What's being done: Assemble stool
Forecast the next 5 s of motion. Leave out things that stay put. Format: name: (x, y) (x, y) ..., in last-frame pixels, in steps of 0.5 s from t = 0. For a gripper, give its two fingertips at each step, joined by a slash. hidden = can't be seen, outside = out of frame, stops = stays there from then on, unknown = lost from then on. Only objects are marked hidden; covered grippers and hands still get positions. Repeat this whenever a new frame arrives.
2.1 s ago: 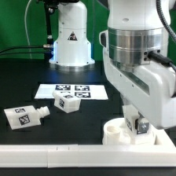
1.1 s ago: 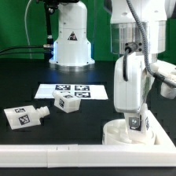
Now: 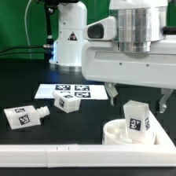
white stool leg: (137, 124) (138, 124) (139, 124) (141, 124) (141, 124) (142, 123) (146, 125) (149, 127) stops
gripper: (123, 105)/(156, 111) (115, 109)/(152, 110) (130, 110)/(156, 104) (131, 119)/(161, 115) (133, 119)/(151, 118) (133, 118)/(152, 121) (137, 117)/(151, 123) (146, 117)/(146, 124) (147, 115)/(145, 126) (139, 106)/(161, 115) (138, 109)/outside

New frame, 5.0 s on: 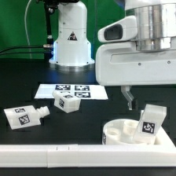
white stool leg: (149, 127) (149, 127) (149, 127) (149, 127) (148, 127) (146, 127) (139, 127) (128, 127) (117, 125) (112, 124) (112, 123)
gripper: (138, 109)/outside (141, 105)/outside (145, 106)/(169, 100) (157, 124)/(164, 113) (148, 126)/(153, 116) (138, 123)/(151, 120) (133, 123)/(151, 122) (118, 121)/(137, 126) (110, 117)/(121, 124) (108, 116)/(114, 123) (103, 92)/(116, 102)

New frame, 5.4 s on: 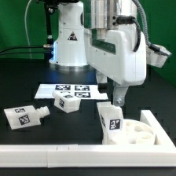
gripper: (104, 93)/(116, 103) (94, 84)/(116, 91) (87, 84)/(114, 89) (78, 84)/(110, 86) (67, 92)/(98, 92) (69, 96)/(98, 94) (66, 98)/(93, 95) (70, 94)/(95, 92) (62, 98)/(86, 95) (60, 100)/(84, 98) (58, 101)/(83, 99)

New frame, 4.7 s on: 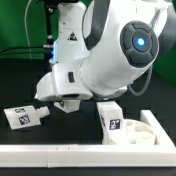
white stool leg: (66, 101) (66, 101) (65, 101) (77, 83) (87, 81) (102, 82) (129, 77) (140, 87) (147, 97) (141, 106) (145, 112)
round white stool seat: (129, 135) (129, 135) (129, 135) (129, 135) (129, 135) (129, 135) (129, 135) (125, 135) (123, 135) stops
gripper: (59, 101)/(84, 99) (56, 101)/(80, 101) (61, 101)/(74, 101) (72, 81)/(86, 80) (82, 77)/(97, 76) (95, 73)/(110, 73) (119, 66)/(135, 67) (119, 76)/(136, 77) (138, 84)/(155, 84) (130, 95)/(147, 94) (135, 102)/(151, 101)

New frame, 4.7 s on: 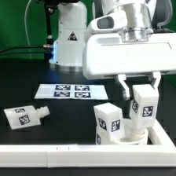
white stool leg: (109, 124) (114, 125) (116, 125) stops
white stool leg: (144, 109) (146, 113) (147, 115) (149, 117) (148, 116) (149, 116) (149, 116) (150, 117) (152, 118) (154, 119) (153, 120)
round white stool seat: (122, 134) (124, 134) (129, 135) stops
gripper: (133, 99)/(149, 97) (135, 103)/(151, 101) (136, 107)/(152, 105) (129, 108)/(159, 105) (140, 103)/(174, 99) (134, 101)/(170, 100) (131, 106)/(168, 106) (139, 106)/(165, 108) (145, 105)/(158, 110) (153, 107)/(158, 113) (148, 98)/(166, 111)

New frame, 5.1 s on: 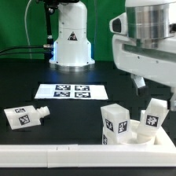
white stool leg: (116, 125) (116, 125) (116, 125) (116, 125) (116, 125) (117, 125) (117, 125) (117, 125) (114, 124) (114, 123) (113, 123)
white stool leg: (153, 120) (153, 120) (153, 120) (153, 120) (153, 120) (153, 120) (151, 121) (148, 121) (144, 122) (144, 122) (140, 121)
gripper: (145, 97)/(170, 107) (141, 98)/(174, 105) (141, 103)/outside (147, 105)/(173, 95) (152, 119)/(160, 106) (150, 118)/(156, 111) (142, 117)/(158, 114) (139, 116)/(158, 116) (138, 114)/(154, 119) (144, 113)/(150, 121) (144, 109)/(152, 120)

